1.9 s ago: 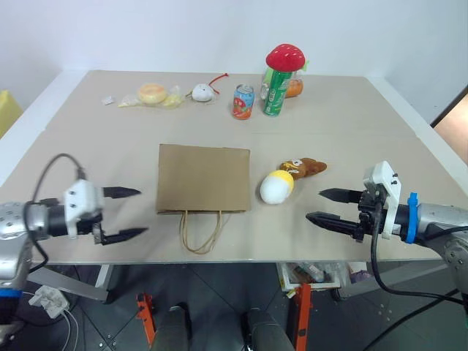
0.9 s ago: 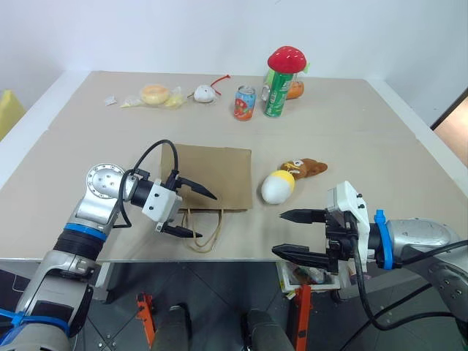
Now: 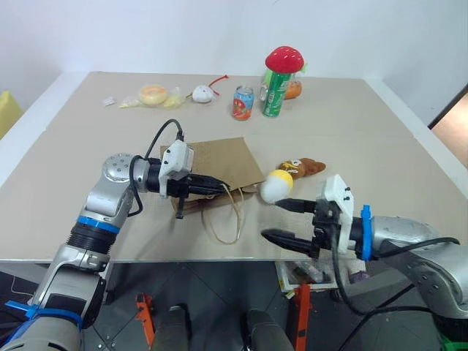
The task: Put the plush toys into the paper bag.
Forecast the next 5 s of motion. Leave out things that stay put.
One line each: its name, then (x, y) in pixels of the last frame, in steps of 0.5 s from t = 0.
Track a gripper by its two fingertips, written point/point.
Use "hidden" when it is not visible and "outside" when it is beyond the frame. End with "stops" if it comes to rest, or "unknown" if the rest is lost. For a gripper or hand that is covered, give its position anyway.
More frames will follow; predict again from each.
brown paper bag: (211, 174) (213, 166) (216, 164) (214, 161) (211, 158) (210, 153) (211, 153) (207, 163) (207, 167) (212, 173) (214, 175)
left gripper: (229, 186)/(225, 190) (240, 167)/(238, 170) (238, 154)/(236, 157) (236, 143)/(234, 146) (234, 132)/(233, 135) (242, 94)/(240, 97) (244, 102)/(243, 106) (228, 140)/(227, 143) (230, 149)/(228, 153) (221, 155)/(218, 159) (219, 158)/(216, 161)
right gripper: (275, 203)/(260, 233) (256, 201)/(252, 208) (238, 180)/(235, 183) (227, 172)/(224, 175) (218, 167)/(215, 171) (218, 166)/(216, 169) (220, 165)/(217, 169) (224, 170)/(222, 173) (243, 185)/(239, 191) (298, 171)/(283, 189) (304, 169)/(287, 192)

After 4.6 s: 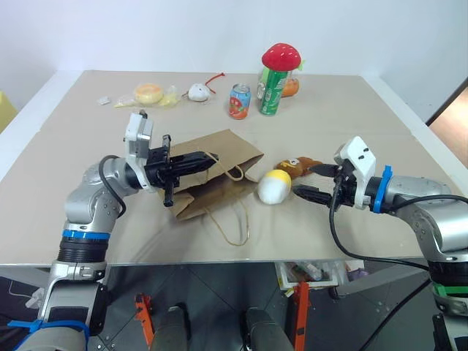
white and yellow egg plush: (276, 187) (276, 187) (276, 187) (287, 189) (236, 208) (220, 183) (213, 183) (201, 176) stops
brown plush animal: (301, 168) (301, 168) (301, 168) (301, 168) (301, 168) (301, 168) (301, 168) hidden (298, 166) (297, 159) (296, 153)
left gripper: (219, 156)/(216, 160) (219, 158)/(216, 162) (218, 154)/(216, 157) (219, 149)/(217, 153) (221, 143)/(219, 146) (220, 142)/(218, 146) (220, 141)/(218, 144) (220, 139)/(218, 143) (218, 138)/(216, 142) stops
right gripper: (309, 168)/(292, 189) (303, 170)/(286, 192) (280, 175)/(265, 197) (292, 184)/(284, 189) (244, 200)/(238, 208) (222, 176)/(217, 181) (224, 179)/(217, 187) (267, 165)/(254, 184) (311, 148)/(296, 166) (303, 147)/(293, 160) (295, 146)/(289, 153)

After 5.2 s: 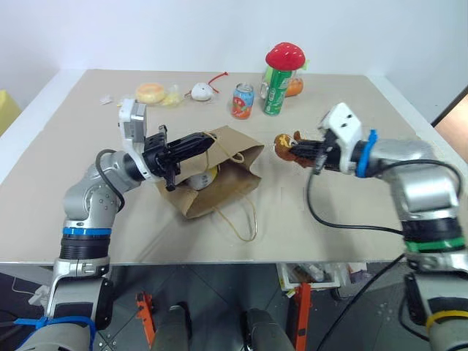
brown paper bag: (210, 172) (209, 171) (207, 170) (205, 168) (204, 167) (203, 167) (203, 167) (209, 170) (219, 176) (223, 179) (223, 179)
brown plush animal: (295, 150) (243, 176) (219, 179) (218, 175) (218, 177) (218, 179) (218, 181) (222, 173) (231, 168) (234, 167) (235, 167)
left gripper: (216, 136)/(214, 140) (216, 135)/(214, 138) (216, 135)/(214, 138) (216, 135)/(214, 138) (214, 127)/(212, 131) (211, 119)/(210, 122) (208, 110)/(207, 113) (210, 113)/(208, 117) (211, 117)/(209, 121) (205, 123)/(204, 126) (194, 128)/(195, 131)
right gripper: (292, 146)/(288, 151) (244, 170)/(241, 176) (217, 173)/(213, 178) (217, 166)/(213, 181) (225, 179)/(222, 197) (234, 198)/(231, 216) (244, 216)/(241, 235) (247, 196)/(245, 203) (252, 164)/(250, 169) (256, 152)/(253, 162) (272, 133)/(267, 159)

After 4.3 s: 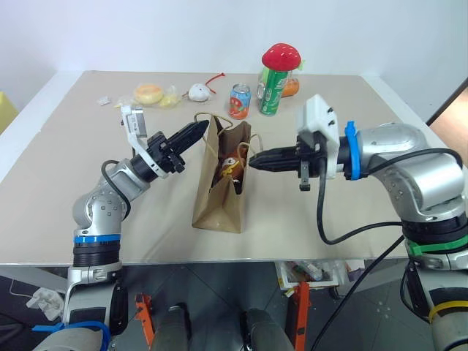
brown paper bag: (222, 179) (223, 179) (224, 179) (223, 180) (222, 179) (215, 176) (210, 174) (204, 170) (200, 167) stops
brown plush animal: (233, 167) (235, 167) (236, 167) (236, 168) (235, 167) (223, 166) (216, 163) (208, 158) (201, 155) (203, 155) (205, 154)
left gripper: (209, 121)/(208, 124) (198, 126)/(199, 129) (187, 131)/(189, 134) (165, 172)/(159, 186) (167, 173)/(165, 192) (181, 187)/(181, 205) (180, 183)/(185, 202) (176, 175)/(188, 196) (180, 171)/(197, 191) (184, 173)/(202, 194) (187, 175)/(206, 197)
right gripper: (250, 160)/(248, 164) (266, 140)/(261, 160) (282, 121)/(275, 156) (305, 170)/(301, 186) (257, 200)/(255, 203) (227, 200)/(226, 204) (220, 195)/(219, 198) (213, 188)/(211, 191) (207, 182)/(205, 185) stops

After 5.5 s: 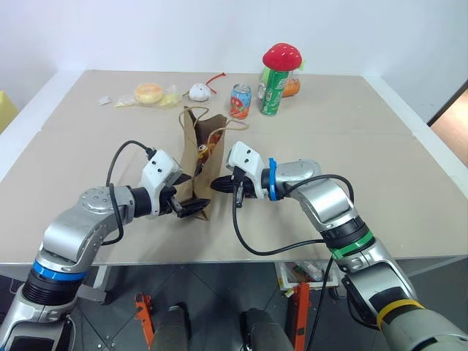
brown paper bag: (202, 166) (205, 162) (209, 157) (207, 162) (203, 170) (205, 163) (199, 152) (209, 155) (216, 178) (209, 189) (212, 175)
brown plush animal: (207, 153) hidden hidden hidden hidden hidden hidden hidden (227, 173) (216, 184) hidden
left gripper: (192, 177)/(211, 200) (188, 169)/(199, 184) (184, 161)/(187, 167) (173, 165)/(173, 168) (159, 169)/(159, 171) (164, 163)/(164, 166) (160, 152)/(160, 154) (171, 155)/(171, 157) (176, 180)/(177, 183) (164, 179)/(165, 181) (169, 172)/(169, 174)
right gripper: (211, 183)/(210, 186) (236, 178)/(234, 181) (260, 172)/(259, 176) (300, 162)/(299, 165) (323, 156)/(322, 159) (287, 173)/(286, 176) (287, 170)/(286, 174) (287, 172)/(285, 175) (288, 170)/(287, 173) (284, 165)/(283, 168) (284, 170)/(283, 173)

